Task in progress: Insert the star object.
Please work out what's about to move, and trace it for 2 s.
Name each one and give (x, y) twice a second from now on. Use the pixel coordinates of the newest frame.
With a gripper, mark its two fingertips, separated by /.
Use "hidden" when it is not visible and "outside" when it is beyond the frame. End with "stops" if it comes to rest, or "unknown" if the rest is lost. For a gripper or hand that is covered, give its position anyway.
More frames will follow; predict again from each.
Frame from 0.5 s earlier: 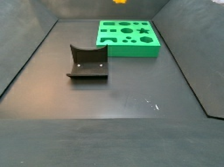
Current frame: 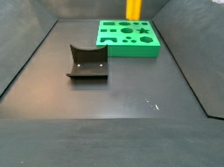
yellow star-shaped peg: (134, 6) (141, 10) (146, 13) (146, 17) (145, 20)
robot gripper: outside outside (143, 3)/(155, 3) (142, 11)/(154, 11) (141, 15)/(153, 15)

